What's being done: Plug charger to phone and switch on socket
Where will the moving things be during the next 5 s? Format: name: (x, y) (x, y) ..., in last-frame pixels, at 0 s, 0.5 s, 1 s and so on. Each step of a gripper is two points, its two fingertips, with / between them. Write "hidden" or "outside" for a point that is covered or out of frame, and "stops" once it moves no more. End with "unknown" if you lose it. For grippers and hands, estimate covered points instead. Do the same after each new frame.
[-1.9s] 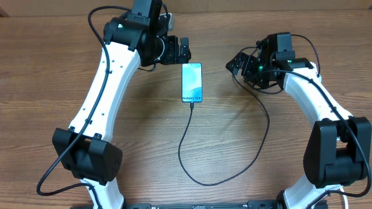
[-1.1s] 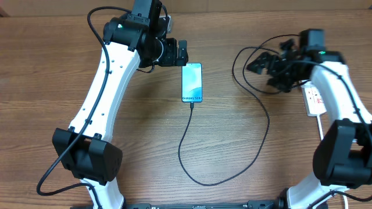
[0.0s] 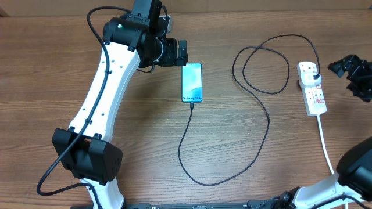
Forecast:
robot's right gripper: (329, 67)/(348, 84) (312, 66)/(330, 80) (308, 71)/(328, 83) (306, 73)/(324, 86) (306, 72)/(325, 84) (304, 71)/(322, 83) (303, 71)/(322, 83) (302, 72)/(321, 85) (303, 72)/(321, 84) (300, 71)/(319, 83) (299, 72)/(319, 84)

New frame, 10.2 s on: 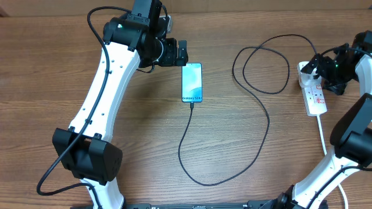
robot's left gripper: (158, 62)/(187, 59) (158, 62)/(187, 59) (158, 62)/(187, 59) (158, 62)/(187, 59) (148, 59)/(178, 58) (144, 58)/(175, 59) (124, 90)/(154, 89) (96, 118)/(122, 110) (101, 123)/(132, 123) stops
robot's right gripper: (303, 71)/(324, 86) (317, 63)/(341, 80) stops

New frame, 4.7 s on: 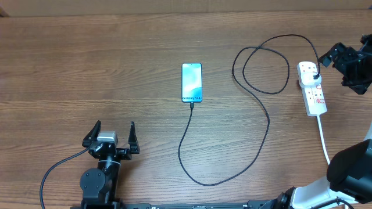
robot's right gripper: (319, 62)/(343, 80) (319, 62)/(343, 80) (285, 48)/(309, 58) (272, 51)/(297, 55) (274, 60)/(302, 61) (274, 86)/(302, 88) (272, 103)/(301, 104) (271, 111)/(299, 111) (270, 117)/(298, 118) stops

